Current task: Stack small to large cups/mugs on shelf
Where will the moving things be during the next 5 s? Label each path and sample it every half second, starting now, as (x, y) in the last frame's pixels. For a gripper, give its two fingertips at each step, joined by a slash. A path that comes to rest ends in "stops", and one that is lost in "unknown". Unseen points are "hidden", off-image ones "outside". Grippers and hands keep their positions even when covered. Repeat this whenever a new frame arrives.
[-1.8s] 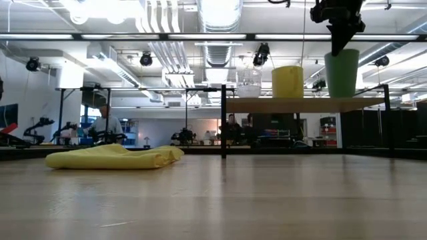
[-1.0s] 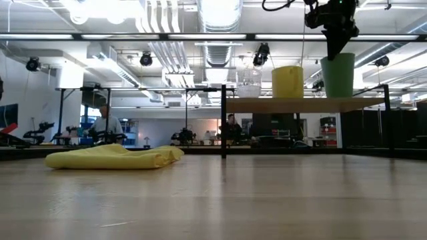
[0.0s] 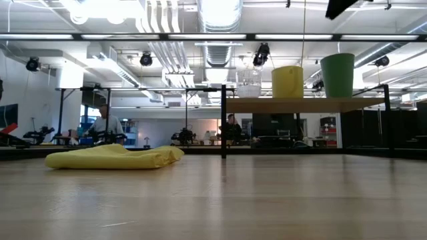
robot's left gripper: outside outside outside outside outside outside outside outside (101, 6)/outside (100, 26)/(100, 19) (102, 35)/(100, 27)
robot's right gripper: (327, 20)/(329, 21) outside outside outside (307, 6)/(308, 12) (316, 12)/(317, 17) (320, 22)/(319, 27) (333, 14)/(331, 21) (345, 25)/(344, 31) (343, 40)/(343, 45) (330, 53)/(330, 59)

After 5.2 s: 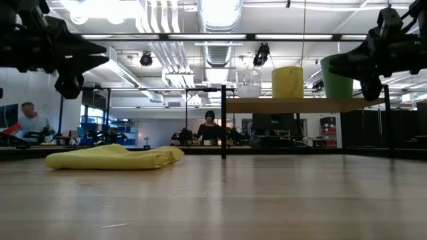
robot's left gripper: (103, 47)/(101, 40) (101, 50)/(98, 43) (101, 52)/(98, 45) (103, 58)/(101, 51) (108, 65)/(106, 58) (108, 69)/(107, 63) stops
robot's right gripper: (329, 64)/(329, 69) (328, 71)/(327, 76) (327, 77)/(326, 80) (326, 82)/(326, 85) stops

